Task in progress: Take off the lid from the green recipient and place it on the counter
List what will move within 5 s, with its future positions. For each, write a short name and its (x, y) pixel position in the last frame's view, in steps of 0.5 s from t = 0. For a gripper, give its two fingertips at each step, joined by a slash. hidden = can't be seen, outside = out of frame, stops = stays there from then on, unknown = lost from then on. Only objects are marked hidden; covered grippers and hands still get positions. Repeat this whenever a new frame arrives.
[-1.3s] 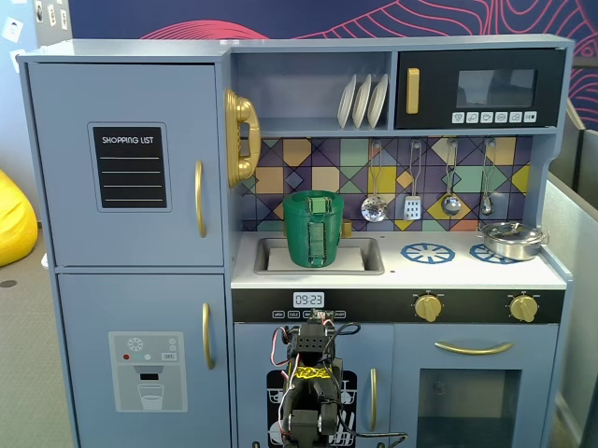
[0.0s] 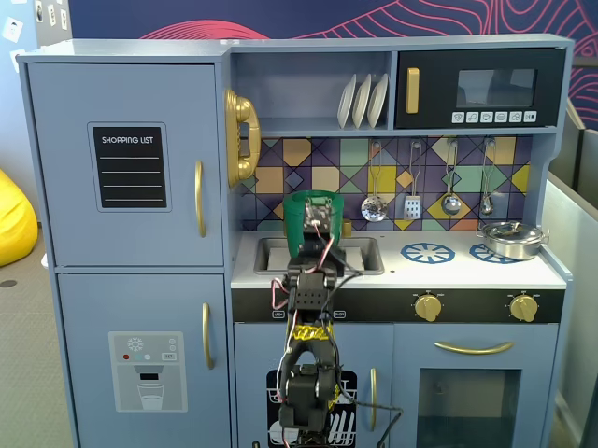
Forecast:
green lid: (314, 203) (314, 203) (314, 203) (314, 203) (314, 203) (315, 200) (362, 193) (415, 214) (437, 245) (435, 255) (434, 256)
black robot gripper: (311, 243)/(327, 243) (298, 227)/(329, 226) (290, 215)/(330, 214) (291, 209)/(329, 209) (292, 203)/(327, 204) (310, 202)/(329, 202) (349, 197)/(369, 197) (398, 216)/(418, 217) (423, 242)/(443, 244) (411, 242)/(436, 243) (365, 247)/(386, 247)

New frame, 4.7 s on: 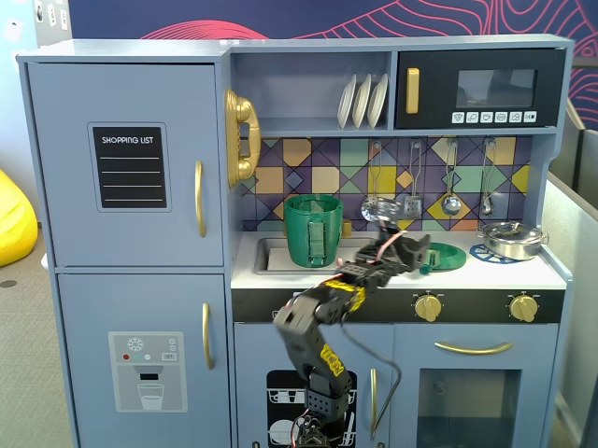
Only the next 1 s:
black robot gripper: (402, 237)/(429, 237) (341, 253)/(358, 253) (322, 323)/(332, 323)

